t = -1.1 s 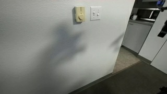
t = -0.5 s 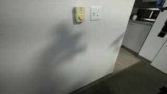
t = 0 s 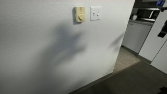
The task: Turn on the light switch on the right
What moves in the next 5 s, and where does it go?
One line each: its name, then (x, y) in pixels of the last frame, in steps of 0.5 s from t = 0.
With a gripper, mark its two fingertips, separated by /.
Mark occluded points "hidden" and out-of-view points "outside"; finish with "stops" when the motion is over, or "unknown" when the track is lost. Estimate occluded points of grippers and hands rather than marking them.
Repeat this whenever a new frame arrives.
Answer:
gripper: (164, 28)/(160, 36) (163, 27)/(160, 36) (155, 25)/(156, 34) (146, 26)/(151, 36) (146, 26)/(151, 36) (136, 29)/(140, 40) (127, 26)/(133, 37) (117, 22)/(121, 32) (117, 22)/(121, 31) (115, 23)/(119, 31) (105, 21)/(111, 28)

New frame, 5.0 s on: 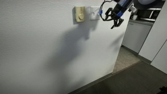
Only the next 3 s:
gripper: (105, 21)/(111, 28) (103, 20)/(109, 26) (101, 18)/(106, 25) (99, 17)/(102, 25) (98, 17)/(101, 25) (99, 16)/(101, 25) (99, 14)/(101, 23)

